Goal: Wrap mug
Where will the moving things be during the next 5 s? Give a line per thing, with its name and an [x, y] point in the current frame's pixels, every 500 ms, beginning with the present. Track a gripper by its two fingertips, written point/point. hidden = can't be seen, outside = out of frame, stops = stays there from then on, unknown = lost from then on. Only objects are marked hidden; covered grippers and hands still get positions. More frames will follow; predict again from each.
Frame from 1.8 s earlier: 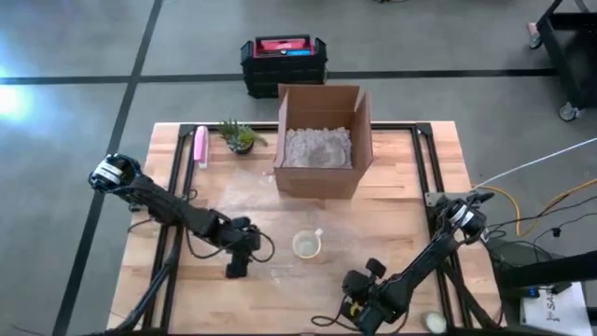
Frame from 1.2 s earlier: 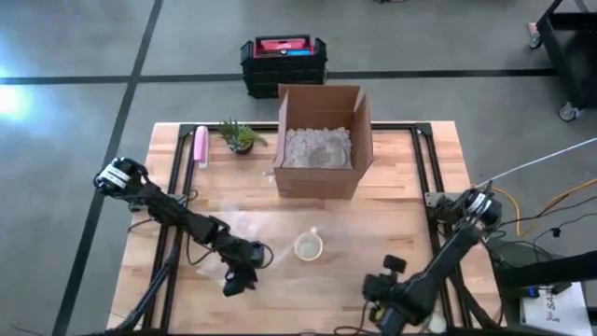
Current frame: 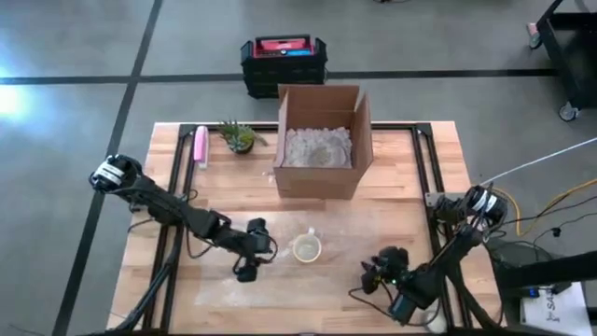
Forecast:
clear bubble wrap sheet: [287, 259] [273, 259] [264, 258] [264, 258] [264, 258] [264, 258] [264, 258] [264, 260] [264, 263] stops
left gripper: [264, 250]/[262, 259] [281, 252]/[279, 260] [285, 236]/[285, 243] [294, 238]/[293, 245] [302, 240]/[301, 247] [302, 240]/[301, 247] [302, 240]/[301, 247] [300, 244]/[298, 251] [303, 247]/[301, 254] stops
right gripper: [361, 262]/[372, 257] [326, 255]/[327, 253] [298, 246]/[299, 245] [299, 248]/[301, 245] [300, 249]/[302, 246] [299, 250]/[301, 246] [298, 250]/[301, 245] [298, 251]/[301, 245] [301, 250]/[303, 245] [312, 236]/[316, 230] [312, 237]/[315, 231]

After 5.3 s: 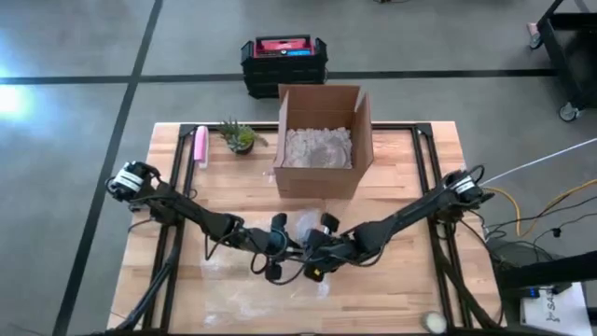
clear bubble wrap sheet: [265, 266] [265, 266] [267, 271] [269, 275] [270, 277] [271, 278] [273, 279] [274, 280] stops
left gripper: [307, 250]/[306, 254] [298, 242]/[296, 249] [300, 243]/[298, 250] [303, 243]/[301, 252] [302, 243]/[300, 252] [302, 243]/[300, 252] [306, 245]/[304, 253] stops

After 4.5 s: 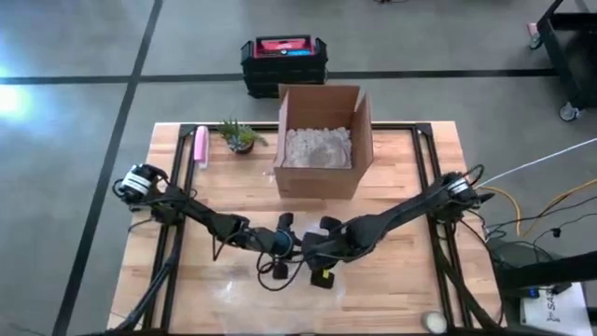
left gripper: [308, 245]/[306, 254] [308, 245]/[306, 254] [308, 245]/[306, 254] [308, 245]/[306, 254] [308, 245]/[306, 254] [308, 245]/[306, 254] [308, 245]/[306, 254] [307, 245]/[306, 254] [304, 242]/[303, 250] [298, 233]/[297, 240] [298, 233]/[297, 240]

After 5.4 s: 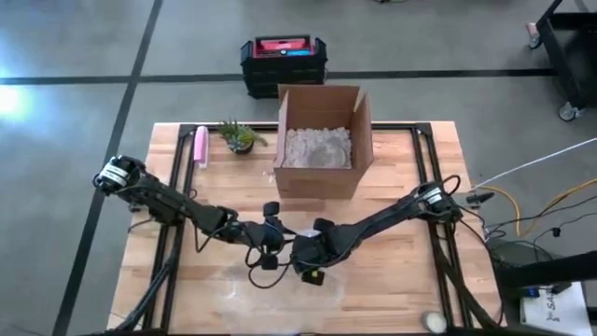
cream mug: hidden hidden hidden hidden [316, 250] [316, 251] [313, 252] [307, 251] [306, 248] stops
clear bubble wrap sheet: [281, 283] [281, 283] [281, 283] [281, 282] [281, 282] [280, 281] [273, 274] [263, 262] [259, 255] [262, 253] [270, 248]
left gripper: [298, 233]/[297, 240] [298, 233]/[298, 240] [296, 235]/[296, 241] [292, 238]/[291, 245] [287, 242]/[286, 248] [295, 253]/[294, 259] [294, 255]/[292, 261] [269, 245]/[267, 251] [215, 237]/[213, 241] [224, 243]/[222, 246] [256, 247]/[255, 249]
right gripper: [298, 252]/[299, 248] [301, 249]/[304, 245] [305, 249]/[308, 244] [316, 248]/[319, 241] [326, 246]/[330, 238] [329, 258]/[333, 249] [322, 265]/[327, 258] [312, 265]/[316, 260] [311, 263]/[314, 259] stops

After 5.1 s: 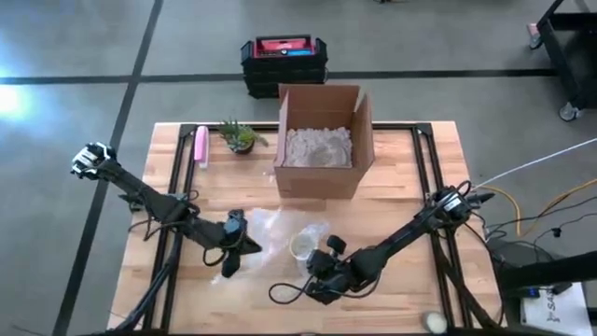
clear bubble wrap sheet: [271, 247] [275, 243] [265, 243] [260, 242] [262, 243] [271, 244] [284, 246] [290, 248] stops
left gripper: [262, 248]/[261, 250] [297, 251]/[295, 254] [237, 241]/[234, 248] [213, 233]/[209, 241] [216, 238]/[213, 243] [243, 241]/[241, 243] [281, 243]/[280, 245] [302, 247]/[301, 250] [298, 247]/[297, 250] [294, 246]/[293, 249] [293, 244]/[291, 248]
right gripper: [307, 260]/[310, 257] [305, 259]/[308, 256] [306, 259]/[309, 256] [306, 259]/[309, 256] [306, 259]/[309, 256] [306, 259]/[309, 255] [306, 256]/[309, 252] [305, 252]/[308, 245] [297, 250]/[300, 244] stops

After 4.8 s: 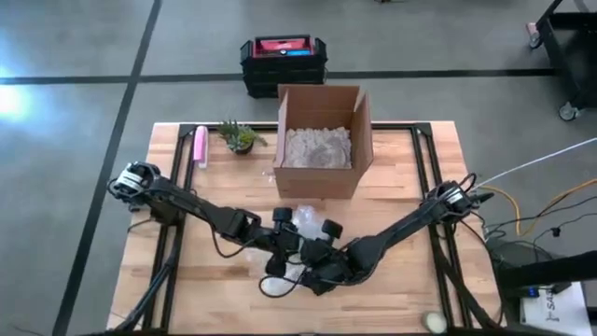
left gripper: [295, 246]/[294, 249] [290, 240]/[287, 247] [283, 251]/[281, 257] [296, 248]/[294, 253] [304, 245]/[302, 250] [263, 244]/[260, 252] [284, 255]/[280, 262] [294, 256]/[290, 262] [296, 249]/[294, 256] stops

